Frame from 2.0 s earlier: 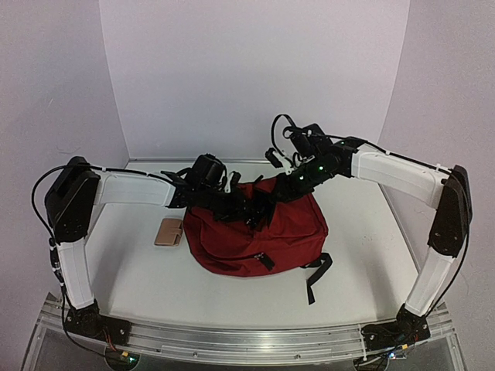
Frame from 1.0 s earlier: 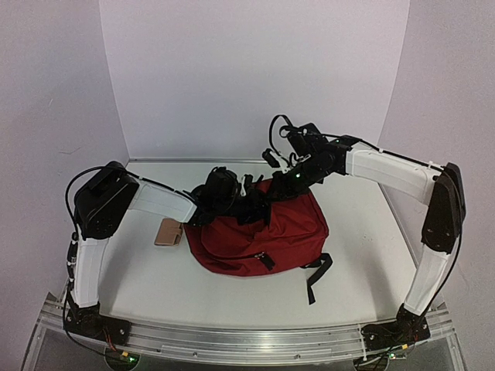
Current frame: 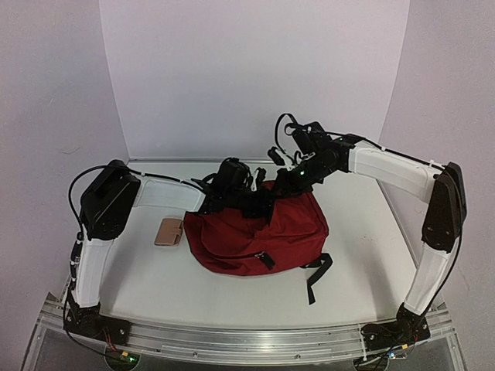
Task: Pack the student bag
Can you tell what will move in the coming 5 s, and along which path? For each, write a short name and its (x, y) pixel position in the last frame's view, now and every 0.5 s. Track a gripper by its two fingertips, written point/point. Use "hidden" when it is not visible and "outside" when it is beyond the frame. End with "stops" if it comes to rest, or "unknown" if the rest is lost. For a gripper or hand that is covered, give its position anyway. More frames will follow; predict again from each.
tan leather wallet: (169, 232) (169, 232) (169, 232) (169, 232) (169, 232) (165, 232) (173, 212) (215, 168) (237, 155) (245, 147) (246, 156)
left gripper: (278, 209)/(278, 206) (234, 221)/(238, 216) (190, 233)/(199, 226) (160, 240)/(176, 235) (161, 239)/(185, 242) (164, 236)/(177, 240) (171, 212)/(176, 212) (208, 171)/(207, 168) (226, 159)/(225, 157) (231, 154)/(229, 151) (231, 162)/(230, 160)
right gripper: (271, 195)/(273, 197) (267, 198)/(270, 200) (263, 201)/(266, 203) (266, 194)/(269, 198) (281, 170)/(284, 174) (280, 171)/(283, 175) (280, 169)/(283, 173) (273, 161)/(280, 172) (257, 164)/(259, 170) (250, 156)/(253, 159) (251, 165)/(253, 168)

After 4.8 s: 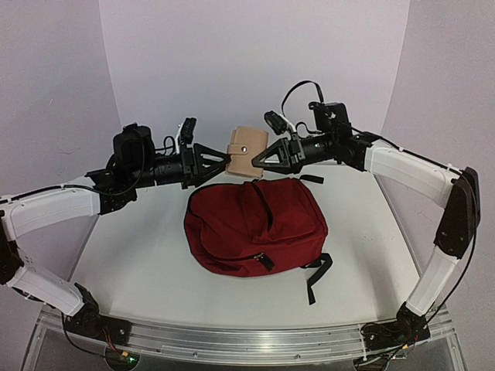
tan leather wallet: (247, 152) (244, 162) (234, 174) (219, 187) (224, 194) (230, 200) (245, 211) (259, 206) hidden hidden hidden
left gripper: (230, 160)/(229, 158) (233, 167)/(231, 165) (226, 178)/(224, 176) (213, 191)/(211, 189) (218, 197)/(217, 196) (224, 204)/(222, 203) (238, 214)/(237, 213) (253, 209)/(251, 208) (264, 204)/(263, 202) (273, 200)/(271, 199) (264, 201)/(263, 198)
right gripper: (251, 162)/(254, 165) (250, 171)/(252, 174) (254, 183)/(257, 187) (262, 196)/(266, 202) (265, 202)/(268, 207) (267, 208)/(270, 212) (266, 205)/(268, 208) (264, 202)/(266, 205) stops

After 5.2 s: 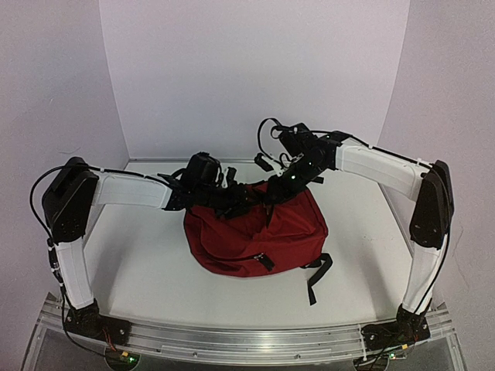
left gripper: (261, 202)/(260, 198) (251, 210)/(251, 207) (259, 205)/(261, 202) (263, 213)/(264, 211) (267, 225)/(271, 222) (261, 224)/(265, 221) (244, 221)/(247, 218) (231, 227)/(235, 220) (216, 250)/(223, 239) (216, 255)/(222, 248) (210, 218)/(216, 211)
right gripper: (265, 200)/(267, 202) (267, 206)/(270, 208) (267, 211)/(269, 214) (269, 209)/(271, 211) (270, 208)/(272, 210) (270, 209)/(272, 211) (265, 212)/(268, 215) (260, 204)/(265, 209) (275, 176)/(280, 180) (275, 191)/(279, 194) (275, 209)/(280, 212)

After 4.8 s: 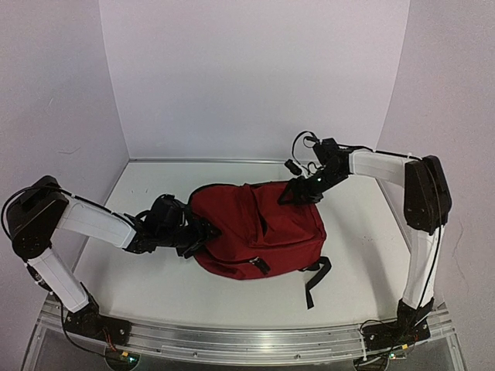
red backpack: (258, 230) (248, 229) (249, 229) (241, 242) (238, 251) (239, 254) (239, 254) (239, 254) (239, 254) (236, 252) (234, 250)
left gripper: (217, 236)/(221, 231) (201, 198)/(211, 188) (200, 238)/(209, 230) (197, 213)/(209, 203) (206, 207)/(218, 197) (232, 225)/(237, 218) (243, 234)/(247, 229) (240, 234)/(243, 230) (237, 233)/(240, 229) (233, 228)/(236, 224) (233, 229)/(237, 225)
right gripper: (278, 201)/(282, 204) (271, 218)/(279, 221) (276, 192)/(282, 196) (261, 237)/(267, 240) (256, 248)/(261, 251) (263, 213)/(267, 217) (254, 221)/(258, 224) (254, 231)/(259, 235) (260, 227)/(265, 231) (265, 217)/(268, 220) (268, 218)/(272, 221)

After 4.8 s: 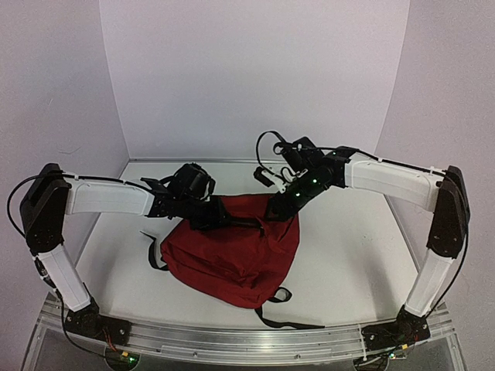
left gripper: (228, 223)/(231, 220) (243, 240)/(247, 235) (255, 253)/(261, 249) (257, 250)/(261, 247) (252, 238)/(255, 234) (247, 225)/(249, 222) (246, 221)/(248, 218) (247, 223)/(249, 221) (227, 218)/(229, 215) (204, 212)/(205, 210) (196, 213)/(197, 210)
right gripper: (264, 217)/(268, 220) (276, 220)/(280, 223) (287, 222)/(292, 226) (286, 222)/(291, 226) (276, 222)/(283, 227) (266, 223)/(275, 229) (258, 224)/(270, 231) (258, 226)/(264, 230) (265, 227)/(268, 230) (272, 227)/(275, 230) (277, 227)/(280, 230)

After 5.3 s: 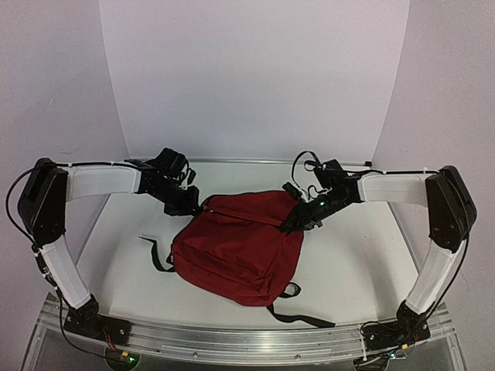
red backpack: (240, 247) (235, 246) (233, 246) (237, 245) (249, 242) (247, 238) (247, 238) (248, 236) (244, 221) (247, 226) (248, 227)
left gripper: (199, 213)/(200, 209) (193, 190)/(202, 186) (179, 214)/(192, 208) (180, 247)/(194, 239) (201, 201)/(212, 194) (184, 206)/(197, 199) (191, 254)/(205, 246) (206, 241)/(210, 237) (193, 218)/(196, 215) (179, 204)/(189, 198) (225, 247)/(239, 242)
right gripper: (279, 227)/(282, 230) (275, 197)/(286, 202) (277, 190)/(284, 193) (275, 230)/(283, 232) (277, 264)/(284, 267) (292, 221)/(297, 224) (292, 245)/(299, 247) (294, 242)/(299, 244) (292, 223)/(295, 225) (295, 230)/(302, 233) (303, 232)/(312, 235)

